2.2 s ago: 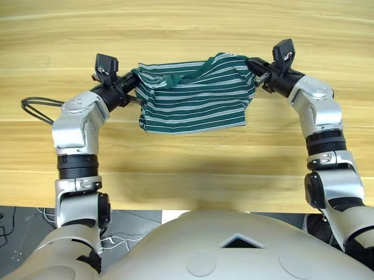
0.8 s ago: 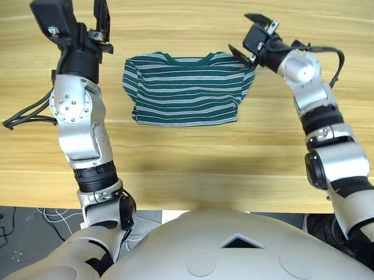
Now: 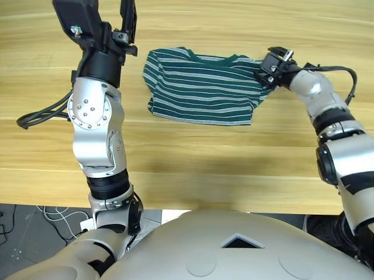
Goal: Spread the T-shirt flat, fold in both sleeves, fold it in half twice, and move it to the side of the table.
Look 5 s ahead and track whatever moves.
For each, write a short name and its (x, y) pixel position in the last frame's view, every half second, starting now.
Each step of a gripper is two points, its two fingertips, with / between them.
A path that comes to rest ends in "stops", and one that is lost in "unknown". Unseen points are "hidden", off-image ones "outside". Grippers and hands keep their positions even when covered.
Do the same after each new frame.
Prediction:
green striped T-shirt: (206, 87) (191, 121) (194, 124) (193, 125) (212, 106) stops
left gripper: (93, 0)/(128, 0) (109, 3)/(140, 6) (120, 4)/(150, 8) (127, 0)/(158, 2) (126, 3)/(155, 8) (134, 43)/(154, 55) (154, 107)/(158, 127) (165, 124)/(164, 139) (178, 131)/(175, 145) (182, 136)/(179, 150) (183, 136)/(180, 150)
right gripper: (268, 49)/(255, 74) (238, 126)/(230, 151) (221, 62)/(210, 95) (186, 58)/(183, 83) (236, 46)/(228, 71) (255, 57)/(243, 85) (268, 89)/(256, 117) (257, 130)/(254, 154) (246, 136)/(245, 160) (246, 132)/(246, 157) (252, 132)/(250, 156)

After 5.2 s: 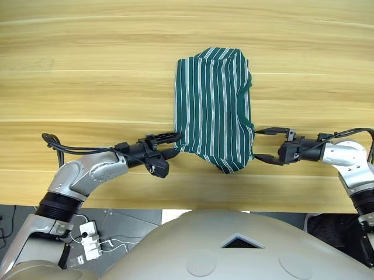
green striped T-shirt: (214, 107) (214, 107) (214, 108) (207, 110) (199, 113) (198, 127) (202, 141) (204, 124) (201, 120) (200, 120) (206, 112)
left gripper: (183, 136)/(181, 150) (183, 136)/(181, 150) (185, 142)/(183, 149) (175, 144)/(174, 149) (161, 145)/(161, 149) (159, 163)/(159, 166) (165, 171)/(165, 174) (171, 113)/(171, 116) (163, 95)/(168, 99) (103, 40)/(127, 42) (54, 1)/(92, 1)
right gripper: (254, 132)/(252, 155) (249, 136)/(249, 160) (246, 145)/(248, 159) (245, 145)/(247, 155) (245, 143)/(245, 149) (250, 148)/(250, 154) (252, 146)/(252, 151) (238, 100)/(237, 104) (242, 95)/(238, 100) (227, 79)/(217, 96) (201, 75)/(193, 98)

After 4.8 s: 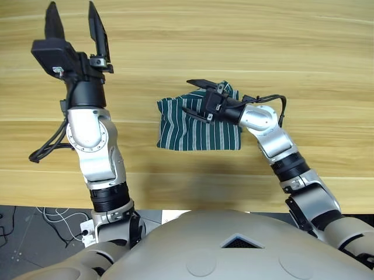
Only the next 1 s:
green striped T-shirt: (200, 120) (215, 100) (301, 98)
left gripper: (53, 2)/(91, 1) (56, 0)/(93, 0) (14, 0)/(60, 0)
right gripper: (186, 81)/(182, 108) (222, 65)/(210, 83) (331, 78)/(311, 85)

